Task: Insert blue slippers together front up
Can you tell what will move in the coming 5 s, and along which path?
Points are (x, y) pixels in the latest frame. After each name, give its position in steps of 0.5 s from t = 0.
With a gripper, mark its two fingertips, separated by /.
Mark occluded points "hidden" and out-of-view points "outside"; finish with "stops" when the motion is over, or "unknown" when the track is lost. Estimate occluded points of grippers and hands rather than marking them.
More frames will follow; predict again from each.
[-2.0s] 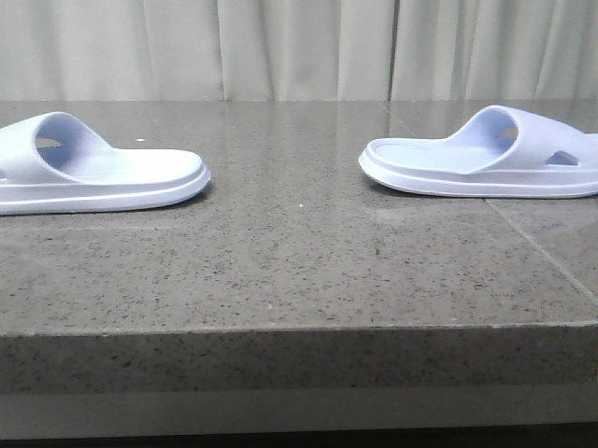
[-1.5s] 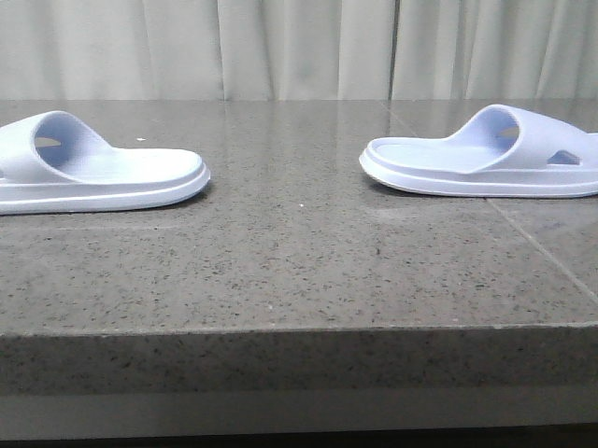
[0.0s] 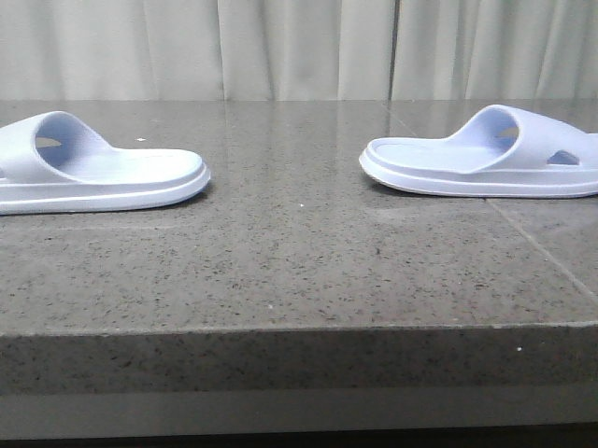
pale blue slipper: (69, 169) (69, 169) (69, 169) (69, 169) (69, 169) (78, 169) (102, 168) (105, 152) (134, 138) (156, 135) (160, 135)

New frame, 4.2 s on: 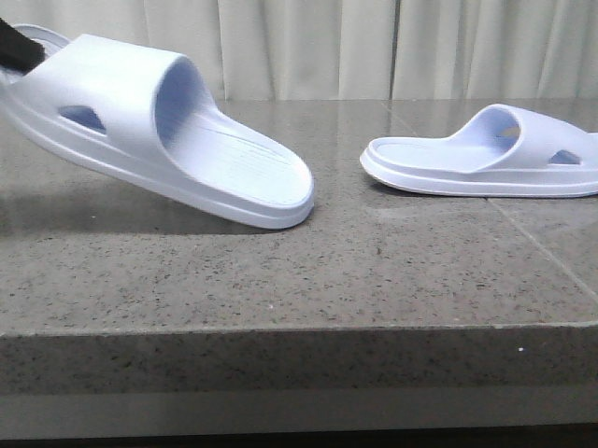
pale blue slipper: (153, 134) (158, 135) (160, 135) (160, 135) (191, 129) (254, 145) (277, 173) (256, 177) (254, 176) (277, 174) (268, 168)
pale blue slipper: (498, 158) (498, 158) (498, 158) (491, 157) (515, 122) (542, 88) (453, 121) (332, 142) (329, 142) (360, 137) (347, 133)
left gripper: (42, 54)/(22, 73) (50, 55)/(30, 74) (53, 56)/(33, 75) (53, 56)/(33, 75) (85, 55)/(63, 73) (146, 93)/(124, 108) (166, 144)/(149, 159) (145, 153)/(128, 168) (145, 150)/(127, 166) (166, 144)/(148, 159) (159, 145)/(141, 159)
right gripper: outside outside outside (577, 133)/(596, 155) outside outside outside (421, 124)/(444, 141) (421, 123)/(444, 139) (557, 55)/(589, 86) (579, 58)/(596, 98)

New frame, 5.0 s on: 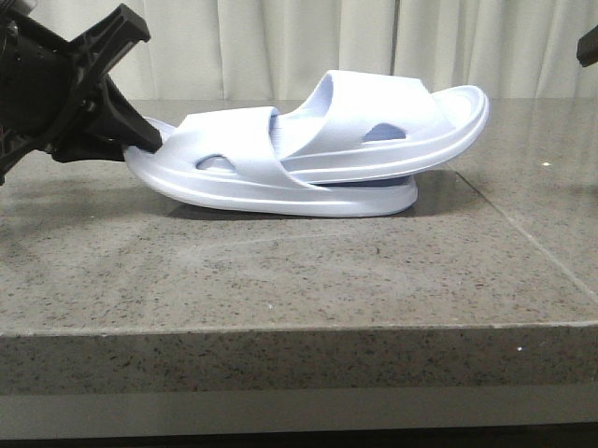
left gripper: (159, 145)/(141, 159) (166, 145)/(113, 180) outside outside outside outside outside outside outside outside outside

